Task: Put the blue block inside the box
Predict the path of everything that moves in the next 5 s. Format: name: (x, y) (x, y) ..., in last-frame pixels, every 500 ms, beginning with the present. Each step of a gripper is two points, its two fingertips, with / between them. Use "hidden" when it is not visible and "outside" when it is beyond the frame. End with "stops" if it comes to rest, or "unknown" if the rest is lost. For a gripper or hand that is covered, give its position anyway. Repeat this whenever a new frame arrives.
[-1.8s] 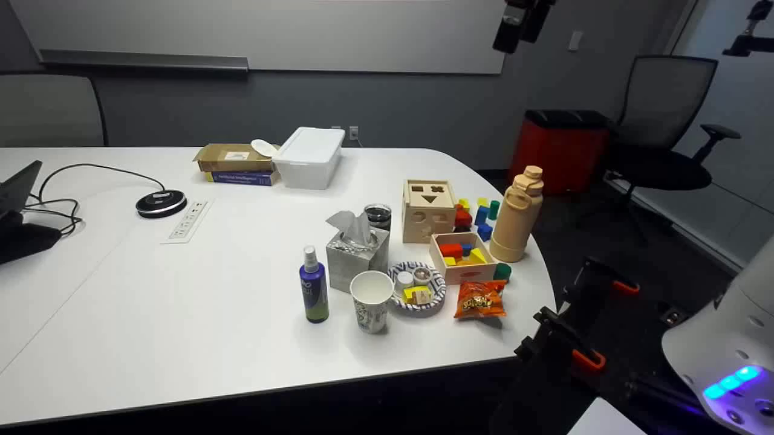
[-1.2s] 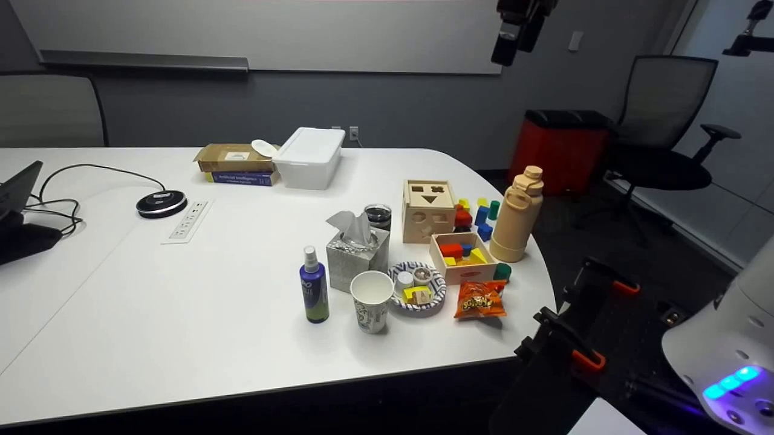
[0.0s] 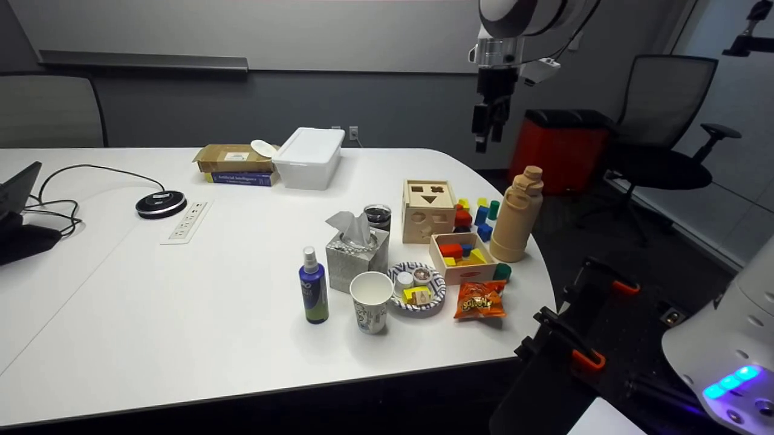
blue rectangular block: (481, 215) (481, 215) (481, 215) (481, 215) (481, 215) (481, 215) (481, 215) (481, 215) (481, 216) (477, 213) (467, 197)
gripper: (495, 141)/(482, 152) (499, 161)/(483, 171) (514, 174)/(497, 183) (498, 190)/(482, 199) (484, 195)/(470, 205) (492, 201)/(478, 212) (493, 203)/(480, 213) (494, 205)/(480, 215) (490, 213)/(484, 218) (488, 213)/(483, 217) (479, 193)/(474, 197)

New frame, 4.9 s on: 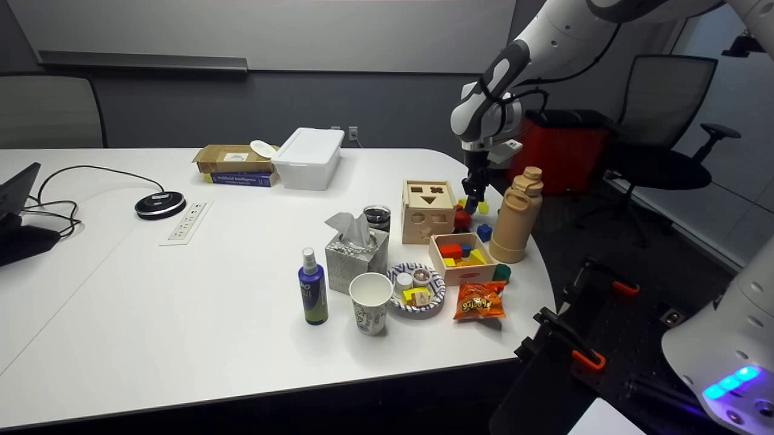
blue rectangular block: (472, 204) (455, 179) (440, 163) (432, 168) (428, 173) (425, 174) (421, 176) (416, 178) (421, 181) stops
gripper: (481, 201)/(476, 205) (469, 171)/(464, 174) (448, 158)/(446, 161) (439, 164)/(439, 167) (436, 168)/(438, 171) (435, 169)/(436, 172) (428, 169)/(429, 173) (421, 172)/(423, 175) (427, 175)/(428, 178) stops

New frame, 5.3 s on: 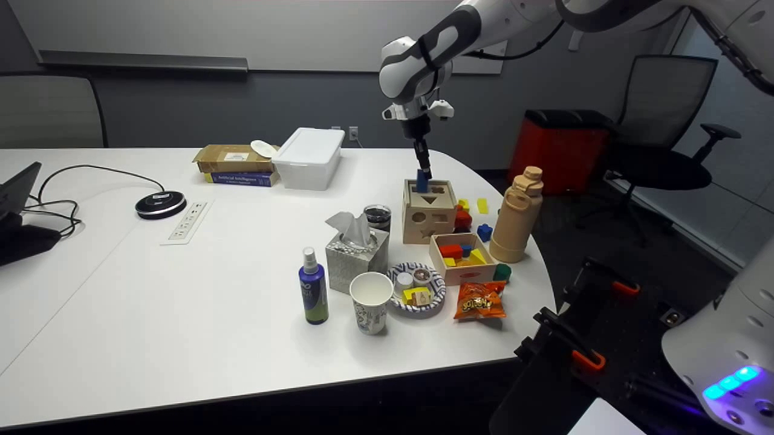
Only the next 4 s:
blue rectangular block: (422, 181) (422, 181) (422, 180) (418, 180) (416, 183) (417, 187) (418, 217) stops
gripper: (428, 175)/(429, 178) (428, 176)/(429, 180) (428, 174)/(429, 177) (424, 174)/(425, 177) (422, 176)/(423, 180) (423, 176)/(425, 181) (421, 169)/(424, 180) (423, 157)/(424, 168) (441, 120)/(431, 131)

